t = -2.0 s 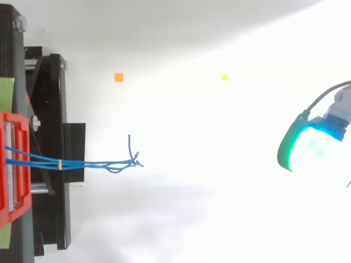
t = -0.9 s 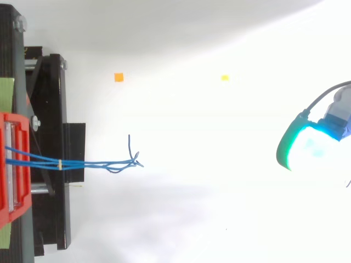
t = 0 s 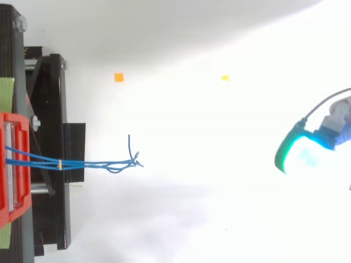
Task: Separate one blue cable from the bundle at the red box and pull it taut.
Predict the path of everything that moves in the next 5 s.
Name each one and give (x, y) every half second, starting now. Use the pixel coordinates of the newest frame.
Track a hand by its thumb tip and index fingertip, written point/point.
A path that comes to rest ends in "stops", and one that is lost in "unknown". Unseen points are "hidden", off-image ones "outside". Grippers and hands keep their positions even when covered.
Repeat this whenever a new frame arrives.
robot hand: (350, 233)/(295, 178) (341, 149)/(244, 96) (288, 144)/(210, 89) (247, 153)/(179, 102) (205, 161)/(148, 115) (164, 170)/(117, 129) (135, 177)/(95, 143) (126, 181)/(89, 153) (121, 185)/(86, 160) (120, 186)/(85, 166) (119, 186)/(84, 169)

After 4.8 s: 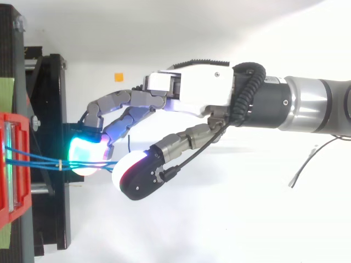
blue cable: (74, 159) (74, 159) (74, 159) (74, 159) (74, 159) (74, 166) (74, 168) (74, 167) stops
blue cable: (75, 165) (75, 165) (75, 165) (75, 165) (75, 165) (75, 170) (75, 172) (75, 171) stops
blue cable with hooked end: (74, 164) (74, 164) (74, 164) (74, 164) (74, 164) (74, 171) (75, 173) (75, 172) stops
robot hand: (119, 187)/(84, 169) (119, 186)/(84, 169) (118, 185)/(83, 169) (117, 190)/(83, 168) (112, 196)/(78, 169) (103, 205)/(73, 183) (99, 207)/(71, 188) (94, 207)/(67, 190) (89, 206)/(62, 191) (88, 204)/(61, 189) (87, 202)/(60, 188)

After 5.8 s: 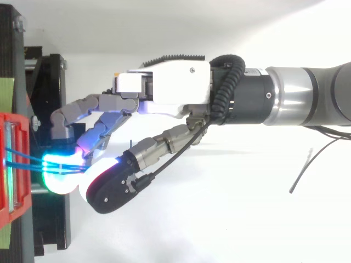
blue cable: (74, 164) (74, 164) (76, 164) (78, 164) (79, 163) (79, 164) (79, 163) (80, 161) (80, 157) (79, 162) (81, 164)
blue cable: (75, 169) (76, 168) (77, 168) (78, 168) (79, 167) (79, 168) (79, 167) (81, 166) (80, 161) (79, 166) (82, 168)
blue cable with hooked end: (75, 169) (75, 169) (76, 168) (78, 169) (79, 168) (78, 169) (79, 168) (80, 167) (80, 163) (79, 169) (81, 172)
small yellow tie: (60, 168) (61, 168) (61, 168) (62, 168) (64, 167) (63, 168) (64, 167) (64, 166) (63, 161) (62, 166) (65, 168)
robot hand: (86, 199)/(60, 187) (85, 194)/(62, 186) (83, 188)/(66, 185) (80, 185)/(68, 185) (83, 189)/(70, 185) (88, 195)/(70, 185) (85, 193)/(70, 185) (84, 188)/(70, 183) (79, 185)/(66, 177) (77, 191)/(65, 183) (79, 193)/(69, 185)

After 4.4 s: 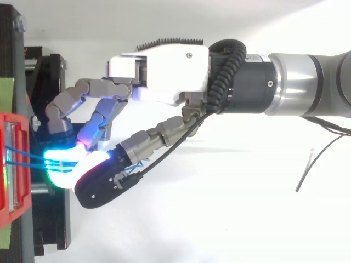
blue cable: (78, 161) (81, 164) (82, 165) (82, 166) (82, 167) (82, 168) (83, 171) (84, 167) stops
blue cable: (79, 165) (81, 168) (82, 169) (82, 170) (82, 171) (83, 172) (83, 174) (84, 171) stops
blue cable with hooked end: (79, 168) (81, 171) (81, 173) (81, 175) (80, 176) (80, 178) (80, 180) (81, 175) stops
small yellow tie: (61, 166) (64, 168) (66, 169) (67, 169) (69, 170) (69, 171) (70, 173) (67, 169) (69, 170) (73, 172) (74, 172)
robot hand: (77, 191)/(64, 182) (79, 192)/(68, 185) (80, 193)/(71, 186) (80, 194)/(71, 186) (80, 194)/(72, 187) (81, 197)/(72, 188) (84, 202)/(72, 189) (75, 190)/(71, 186) (79, 195)/(74, 186) (88, 206)/(76, 188) (85, 203)/(76, 188)

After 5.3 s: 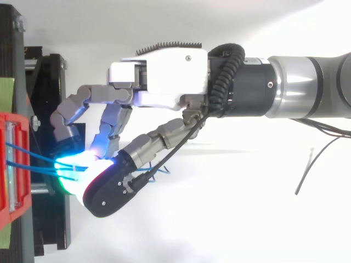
blue cable with hooked end: (82, 178) (80, 182) (80, 186) (78, 190) (75, 194) (73, 197) (73, 199) stops
small yellow tie: (75, 172) (79, 176) (79, 180) (78, 187) (77, 194) (77, 198) (77, 199) stops
robot hand: (83, 201)/(76, 188) (93, 212)/(77, 189) (91, 210)/(77, 189) (93, 211)/(77, 190) (86, 204)/(76, 190) (71, 190)/(74, 191) (77, 200)/(73, 191) (80, 203)/(73, 191) (73, 197)/(73, 191) (65, 180)/(73, 191) (71, 194)/(73, 191)

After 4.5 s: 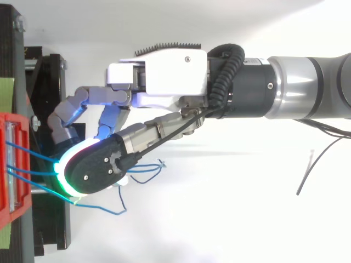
blue cable: (86, 165) (85, 168) (84, 175) (85, 169) (85, 166) (85, 165) (85, 169) (83, 172) stops
blue cable: (87, 172) (86, 173) (86, 174) (86, 173) (86, 173) (87, 173) (86, 177) (84, 185) (83, 193) stops
blue cable with hooked end: (72, 199) (72, 201) (71, 202) (71, 203) (71, 203) (70, 203) (69, 206) (66, 212) (63, 218) stops
small yellow tie: (77, 201) (76, 202) (76, 203) (76, 203) (76, 203) (76, 203) (75, 207) (71, 213) (66, 218) stops
robot hand: (65, 180)/(73, 191) (71, 194)/(73, 191) (86, 211)/(72, 192) (82, 207)/(73, 192) (73, 195)/(73, 192) (65, 182)/(73, 192) (70, 194)/(72, 192) (80, 207)/(71, 193) (83, 209)/(71, 193) (75, 204)/(71, 194) (79, 208)/(71, 194)

